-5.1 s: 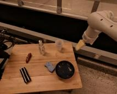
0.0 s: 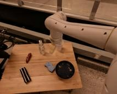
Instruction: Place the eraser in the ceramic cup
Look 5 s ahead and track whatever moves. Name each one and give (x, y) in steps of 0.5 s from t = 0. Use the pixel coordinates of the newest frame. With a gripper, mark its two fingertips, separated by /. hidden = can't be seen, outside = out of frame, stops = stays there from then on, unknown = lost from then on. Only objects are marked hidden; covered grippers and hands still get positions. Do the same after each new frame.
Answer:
robot's right gripper: (52, 53)/(60, 43) (48, 54)/(56, 43) (46, 55)/(53, 43) (45, 56)/(51, 44) (43, 56)/(49, 44) (42, 56)/(47, 44) (41, 56)/(45, 44) (41, 58)/(45, 45) (41, 59)/(44, 46) (39, 59)/(42, 47) (37, 60)/(40, 48)

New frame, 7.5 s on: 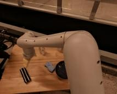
robot's right gripper: (26, 67)/(35, 57) (25, 68)/(34, 58) (24, 68)/(33, 58) (19, 74)/(29, 64) (17, 77)/(24, 69) (20, 73)/(22, 72) (18, 73)/(22, 68) (14, 79)/(23, 67) (14, 80)/(23, 68) (16, 79)/(25, 68) (20, 79)/(28, 69)

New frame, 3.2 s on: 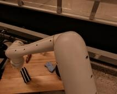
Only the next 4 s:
robot's right gripper: (16, 74)/(22, 67) (14, 80)/(23, 68) (14, 80)/(23, 68) (17, 79)/(26, 69) (20, 78)/(27, 71) (23, 75)/(24, 74) stops

